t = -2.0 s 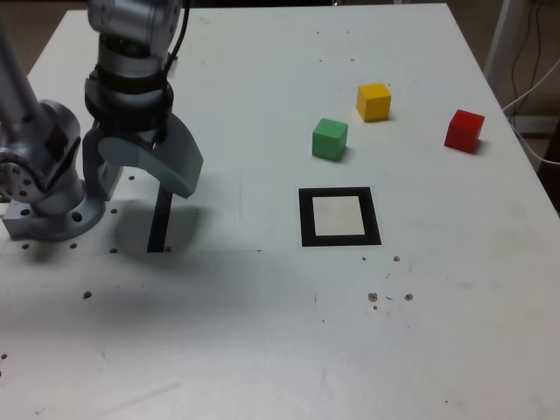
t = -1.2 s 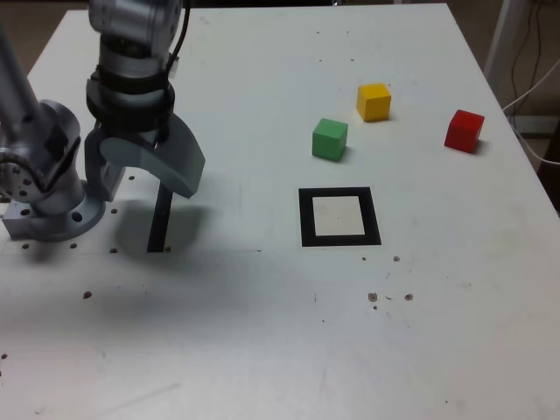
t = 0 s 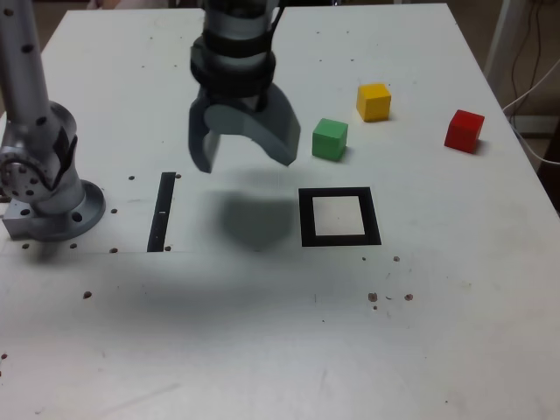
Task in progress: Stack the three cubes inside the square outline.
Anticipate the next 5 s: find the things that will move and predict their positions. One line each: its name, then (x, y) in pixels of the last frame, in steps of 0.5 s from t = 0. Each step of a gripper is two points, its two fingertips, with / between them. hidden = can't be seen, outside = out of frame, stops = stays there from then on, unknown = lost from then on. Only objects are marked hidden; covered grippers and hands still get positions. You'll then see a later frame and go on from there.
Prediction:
gripper: (288, 178)/(213, 160) (336, 165)/(263, 146) (390, 150)/(317, 134) (439, 136)/(367, 121) (473, 127)/(402, 114) (506, 124)/(435, 112) (505, 137)/(437, 116) (505, 153)/(444, 133) (483, 146)/(457, 138) (481, 147)/(457, 139) (479, 144)/(454, 136)

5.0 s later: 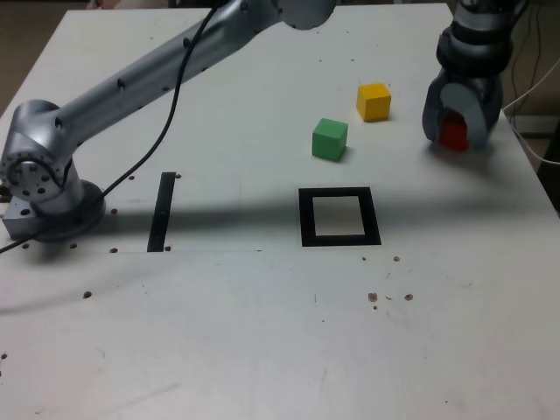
red cube: (454, 129) (446, 103) (404, 100) (369, 119) (351, 151) (343, 175) (339, 195) (339, 205) (337, 209) stops
gripper: (479, 144)/(454, 136) (471, 118)/(444, 110) (425, 110)/(397, 103) (389, 134)/(359, 129) (368, 168)/(339, 165) (360, 194)/(330, 193) (358, 208)/(329, 208) (377, 217)/(326, 215) (390, 218)/(315, 215) (372, 185)/(299, 182) (377, 138)/(305, 134)

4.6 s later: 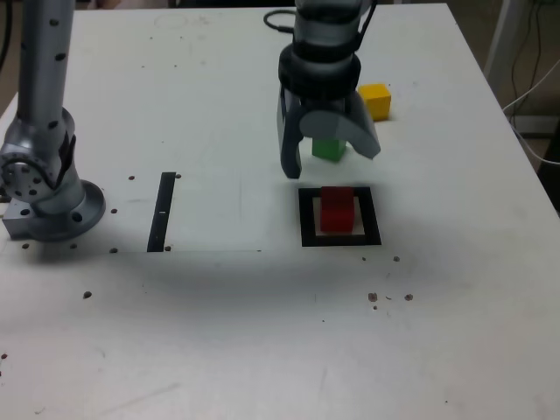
yellow cube: (374, 102) (374, 102) (374, 102) (374, 102) (374, 102) (372, 102) (369, 102) (364, 94) (359, 85) (348, 92) (337, 120)
gripper: (371, 172)/(297, 169) (377, 136)/(306, 131) (391, 115)/(323, 110) (412, 94)/(348, 92) (404, 103)/(345, 101) (393, 117)/(350, 114) (368, 112)/(351, 111) (367, 113)/(351, 111) (365, 98)/(348, 96) (353, 100)/(334, 97) (348, 133)/(326, 130)

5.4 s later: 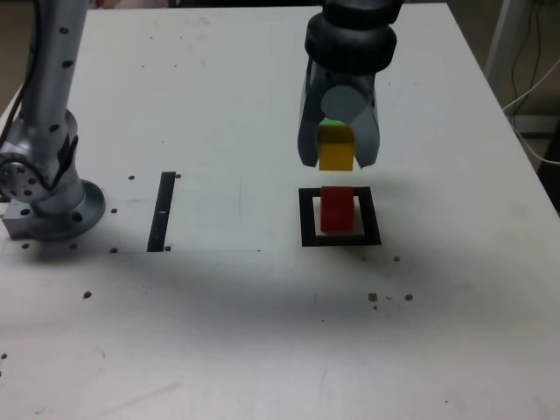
yellow cube: (336, 147) (335, 167) (336, 179) (337, 185) stops
gripper: (345, 161)/(323, 158) (343, 182)/(321, 178) (344, 196)/(322, 191) (393, 208)/(318, 193) (390, 207)/(312, 191) (366, 168)/(290, 154) (346, 149)/(276, 130) (365, 143)/(300, 117) (365, 157)/(306, 129) (350, 160)/(311, 142) (332, 150)/(314, 142)

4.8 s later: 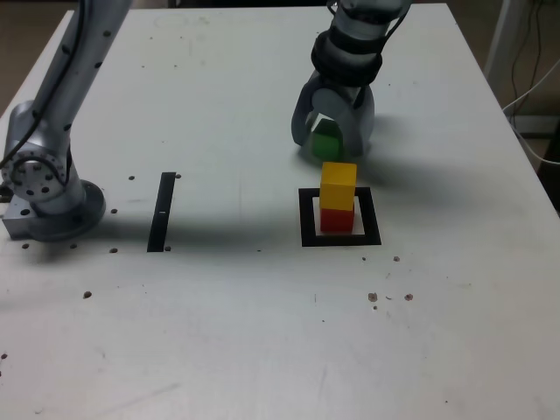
green cube: (328, 139) (327, 129) (326, 120) (323, 113) (327, 126) (333, 144) (334, 152) (335, 160) stops
gripper: (332, 150)/(314, 142) (333, 151)/(315, 143) (338, 133)/(318, 125) (333, 128)/(311, 122) (341, 142)/(317, 135) (343, 160)/(318, 153) (343, 170)/(319, 162) (388, 187)/(314, 165) (392, 189)/(313, 165) (392, 185)/(311, 161) (351, 135)/(266, 118)

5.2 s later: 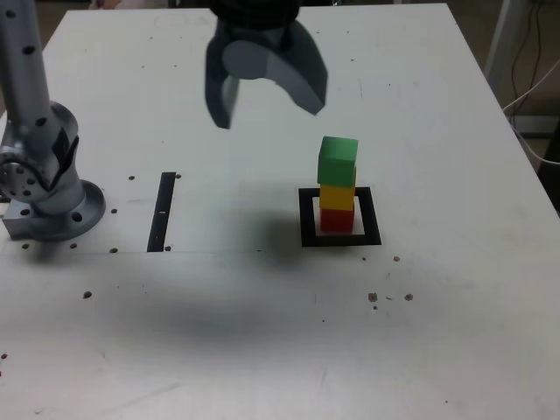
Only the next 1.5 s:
gripper: (318, 131)/(234, 115) (243, 154)/(163, 140) (201, 198)/(124, 186) (203, 208)/(127, 195)

